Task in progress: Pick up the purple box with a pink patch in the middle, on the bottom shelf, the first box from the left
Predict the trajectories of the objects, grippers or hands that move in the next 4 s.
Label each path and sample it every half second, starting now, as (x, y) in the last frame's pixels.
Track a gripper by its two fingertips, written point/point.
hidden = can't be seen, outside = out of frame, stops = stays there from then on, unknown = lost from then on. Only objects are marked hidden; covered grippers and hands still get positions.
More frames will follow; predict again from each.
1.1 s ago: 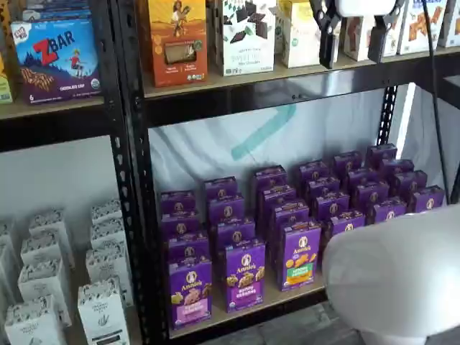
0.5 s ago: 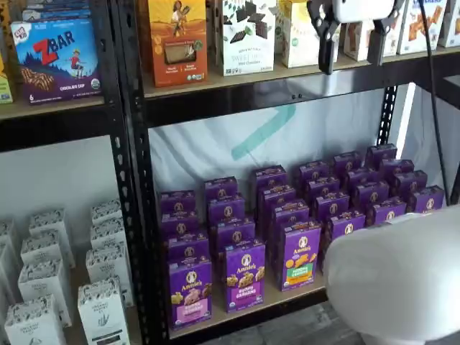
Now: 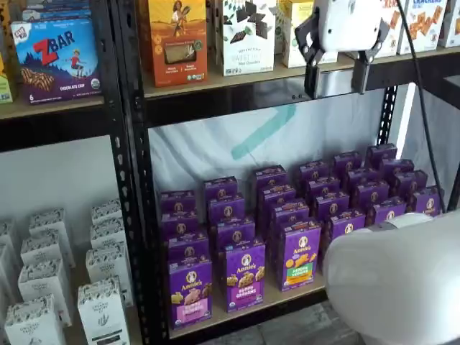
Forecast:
white gripper with black fingers: (313, 98)/(359, 93) (298, 138)/(344, 131) (284, 172)/(326, 167) (274, 209)/(314, 201) (268, 237)/(307, 227) (263, 256)/(301, 246) (253, 268)/(291, 258) (238, 277)/(274, 268) (222, 281)/(257, 272)

